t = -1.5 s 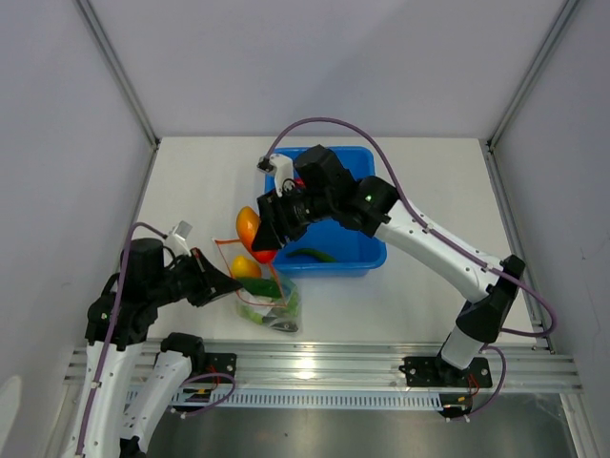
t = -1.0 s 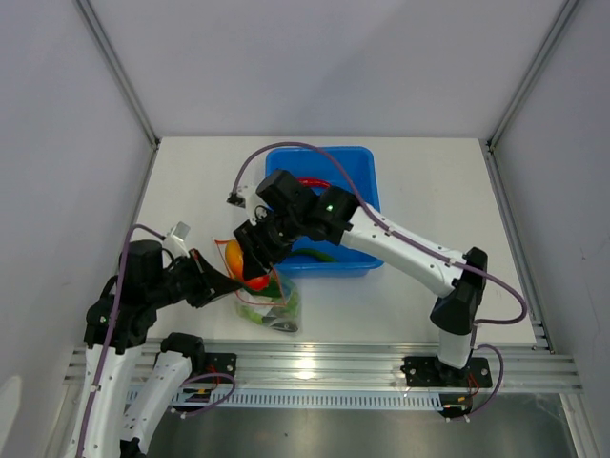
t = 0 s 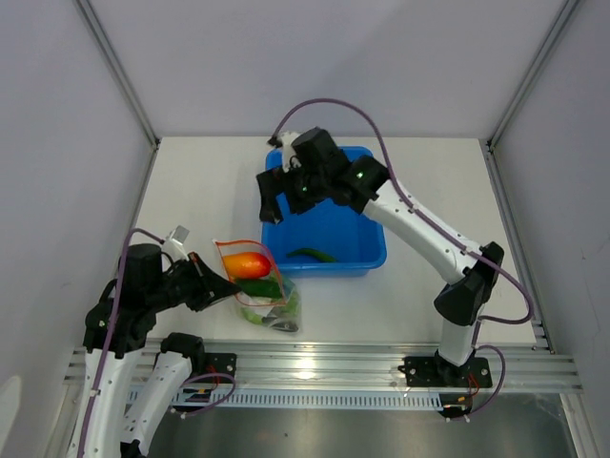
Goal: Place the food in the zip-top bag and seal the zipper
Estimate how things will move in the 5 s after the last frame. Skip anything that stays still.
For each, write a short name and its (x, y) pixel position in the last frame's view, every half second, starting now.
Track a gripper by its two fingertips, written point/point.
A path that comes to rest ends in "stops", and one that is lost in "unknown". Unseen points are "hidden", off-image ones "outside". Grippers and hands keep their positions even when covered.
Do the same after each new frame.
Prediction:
orange-red mango: (246, 264) (243, 268) (241, 272) (240, 273) (237, 276) (236, 277) (236, 277) (237, 276) (243, 268) (248, 265) hidden
red chili pepper: hidden hidden (314, 185) (313, 185) (310, 185) (307, 187) (307, 188) (304, 191) (290, 205) (264, 245) (246, 267)
robot's left gripper: (239, 288)/(239, 288) (241, 293)/(241, 293) (244, 296)/(244, 296) (244, 297)/(244, 297) (244, 299)/(244, 299) (243, 300)/(243, 300) (243, 299)/(243, 299) (243, 297)/(243, 297) (242, 288)/(242, 288) (243, 280)/(243, 280) (243, 276)/(243, 276)
robot's right gripper: (261, 219)/(290, 205) (300, 180)/(329, 174) (318, 191)/(344, 180) (320, 199)/(344, 187) (311, 201)/(331, 192) (317, 197)/(324, 194) (317, 199)/(319, 198) (316, 199)/(319, 199) (310, 212)/(313, 210) (293, 249)/(295, 246) (283, 263)/(285, 260)

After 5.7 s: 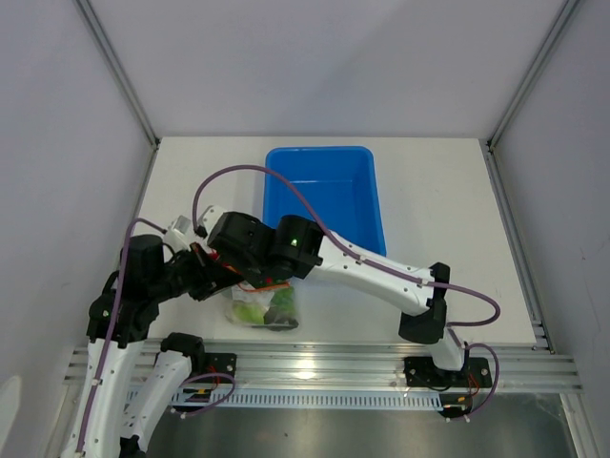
orange-red mango: hidden hidden (249, 265) (249, 264) (242, 265) (242, 264) (249, 277) (246, 297) (242, 286) (240, 280) (240, 281)
red chili pepper: (234, 265) (249, 275) (259, 284) (259, 288) (244, 294) (234, 300) (252, 310) (271, 323) (259, 316) (249, 313) (247, 314)
robot's left gripper: (242, 277)/(242, 277) (242, 277)/(242, 277) (242, 277)/(242, 277) (241, 279)/(241, 279) (241, 280)/(241, 280) (244, 299)/(244, 299) (235, 274)/(235, 274) (240, 293)/(241, 292) (235, 318)/(247, 302) (242, 314)/(249, 303) (247, 302)/(247, 302)
robot's right gripper: (252, 266)/(254, 263) (258, 285)/(273, 264) (255, 259)/(280, 232) (264, 259)/(282, 242) (267, 266)/(267, 266) (274, 270)/(274, 270) (258, 256)/(258, 256) (264, 275)/(264, 275) (260, 250)/(260, 250) (259, 249)/(259, 249) (257, 248)/(272, 234)

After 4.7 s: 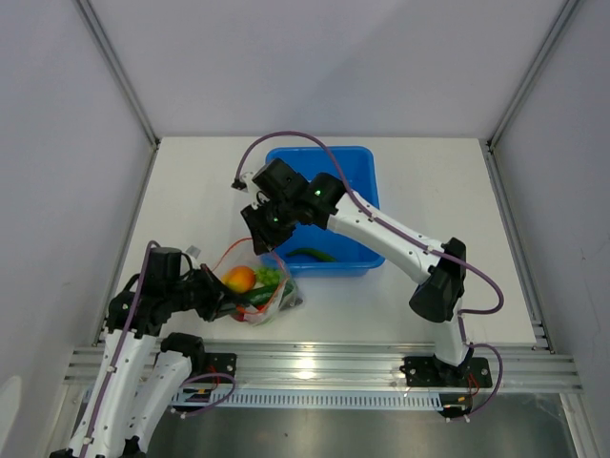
green chili pepper: (312, 254) (312, 254) (312, 254) (312, 254) (312, 254) (313, 255) (313, 256) (322, 242) (326, 226) (301, 213) (267, 213)
robot's right gripper: (257, 251)/(263, 247) (268, 221)/(287, 202) (303, 205)/(326, 194) (303, 239)/(323, 230) (305, 261)/(326, 249) (318, 272)/(338, 258) (315, 269)/(328, 260) (323, 250)/(327, 248) (328, 229)/(333, 227) (314, 200)/(319, 199) (252, 235)/(255, 230)

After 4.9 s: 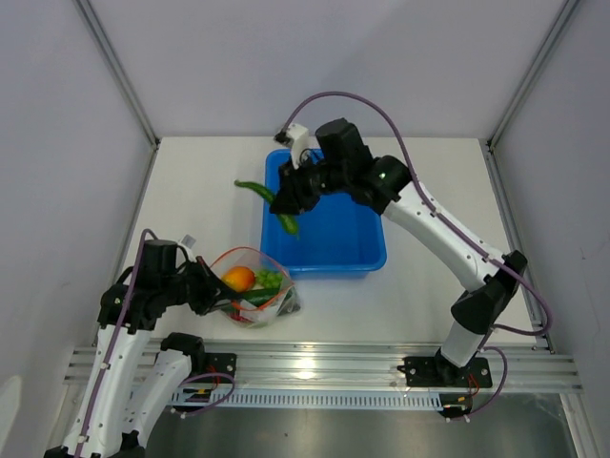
clear zip-top bag with orange zipper: (254, 287) (254, 287) (256, 288) (257, 288) (256, 287) (255, 287) (255, 287) (262, 303) (276, 317) (279, 324) (281, 323)
orange-red mango: (239, 280) (239, 278) (239, 278) (238, 278) (237, 278) (235, 280) (235, 281) (255, 282) (282, 298) (294, 307) (295, 303)
red chili pepper: (243, 317) (242, 315) (241, 314) (241, 313) (240, 313) (240, 314) (239, 316) (245, 312) (256, 313) stops
green chili pepper: (272, 202) (256, 239) (247, 265) (247, 271) (246, 272) (246, 275) (245, 276) (263, 297) (275, 316) (274, 318) (280, 311)
robot's left gripper: (241, 297)/(241, 297) (244, 290)/(244, 290) (244, 290)/(244, 290) (243, 290)/(243, 290) (243, 291)/(243, 291) (242, 294)/(242, 294) (238, 297)/(238, 297) (225, 283)/(225, 283) (260, 281)/(260, 281) (265, 283)/(265, 283) (270, 277)/(270, 277)
robot's right gripper: (273, 208)/(277, 204) (246, 262)/(248, 257) (248, 269)/(251, 263) (253, 283)/(268, 260) (250, 263)/(267, 238) (264, 250)/(279, 229) (261, 254)/(261, 254) (275, 278)/(275, 278) (286, 321)/(286, 321) (262, 321)/(269, 312) (269, 275)/(291, 257)

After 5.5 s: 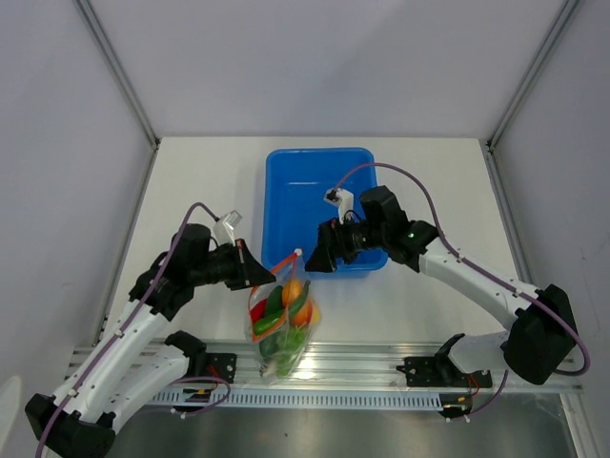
orange-red mango: (296, 302) (299, 304) (300, 304) (300, 305) (300, 306) (298, 306) (295, 309) (292, 316) (301, 321) stops
robot's left gripper: (275, 278)/(275, 278) (277, 280)/(277, 280) (278, 281)/(278, 281) (278, 281)/(278, 281) (278, 282)/(278, 282) (277, 283)/(277, 283) (266, 265)/(282, 269) (281, 263)/(303, 277) (283, 260)/(301, 283) (298, 279)/(312, 305) (298, 291)/(302, 295)
robot's right gripper: (306, 266)/(322, 256) (306, 265)/(314, 251) (306, 266)/(307, 253) (301, 270)/(301, 260) (294, 266)/(294, 260) (295, 269)/(295, 269) (293, 273)/(293, 273) (299, 270)/(299, 270) (306, 281)/(306, 281) stops

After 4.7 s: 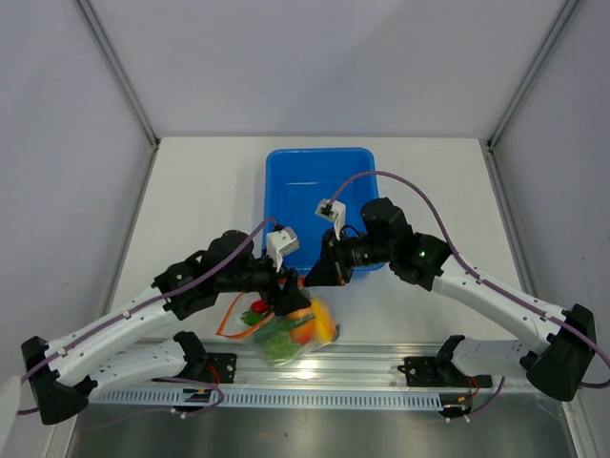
green chili pepper: (277, 323) (278, 318) (278, 321) (277, 325) (278, 328) (278, 330) (278, 334) (278, 338) stops
robot's left gripper: (297, 282)/(310, 303) (299, 294)/(299, 294) (301, 298)/(301, 298) (300, 300)/(300, 300) (302, 298)/(302, 298) (301, 299)/(301, 299) (297, 293)/(303, 303) (307, 279)/(315, 290) (313, 281)/(315, 284) stops
robot's right gripper: (305, 281)/(305, 281) (301, 283)/(312, 269) (315, 283)/(321, 271) (315, 301)/(317, 285) (311, 301)/(312, 285) (307, 297)/(307, 290) (306, 295)/(306, 295) stops

